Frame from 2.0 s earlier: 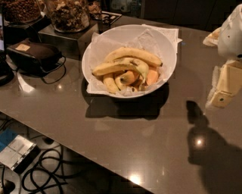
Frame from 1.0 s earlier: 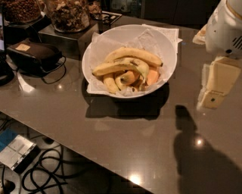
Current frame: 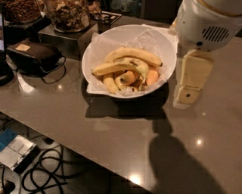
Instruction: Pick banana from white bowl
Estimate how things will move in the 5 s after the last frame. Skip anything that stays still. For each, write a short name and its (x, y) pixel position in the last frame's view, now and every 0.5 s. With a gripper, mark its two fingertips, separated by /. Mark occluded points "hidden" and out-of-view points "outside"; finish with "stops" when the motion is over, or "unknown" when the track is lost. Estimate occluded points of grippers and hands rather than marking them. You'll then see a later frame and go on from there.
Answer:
robot gripper: (181, 106)/(170, 32) (158, 99)/(151, 26) (144, 92)/(140, 23) (133, 86)/(132, 19) (118, 82)/(119, 17) (115, 79)/(118, 16) (107, 74)/(111, 16) (102, 70)/(107, 24) (100, 71)/(105, 29) (98, 71)/(104, 32) (101, 72)/(108, 35)

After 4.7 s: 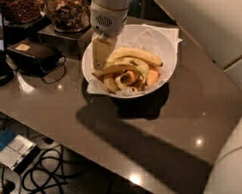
robot gripper: (98, 71)/(104, 33) (103, 72)/(110, 36) (109, 73)/(115, 39) (113, 72)/(119, 40) (115, 72)/(121, 40) (116, 71)/(121, 42) (116, 70)/(121, 46) (117, 67)/(121, 52) (121, 71)/(125, 57) (125, 78)/(131, 59) (124, 81)/(132, 56)

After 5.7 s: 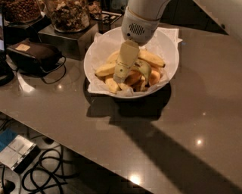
robot gripper: (118, 81)/(128, 48) (114, 81)/(125, 47) (113, 80)/(123, 47) (110, 81)/(121, 49) (109, 81)/(121, 50) (113, 73)/(125, 43) (115, 70)/(127, 39) (115, 70)/(127, 40) (116, 69)/(127, 41) (118, 70)/(128, 43) (119, 73)/(129, 46)

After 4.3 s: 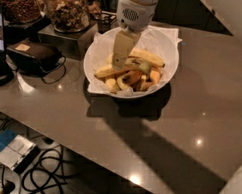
robot gripper: (117, 69)/(128, 41) (119, 72)/(129, 45) (122, 73)/(131, 47) (120, 75)/(130, 48) (119, 76)/(129, 50) (117, 77)/(128, 51) (116, 79)/(126, 54) (114, 81)/(124, 56) (116, 79)/(123, 60) (117, 76)/(122, 64) (118, 74)/(121, 64)

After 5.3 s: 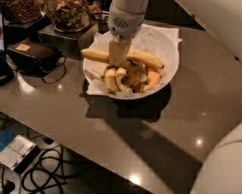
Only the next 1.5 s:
yellow banana with green stem: (117, 62) (108, 52) (102, 52) (87, 44)
robot gripper: (115, 65)/(120, 57) (108, 54)/(114, 46) (103, 53)/(109, 46) (89, 48)/(95, 41)

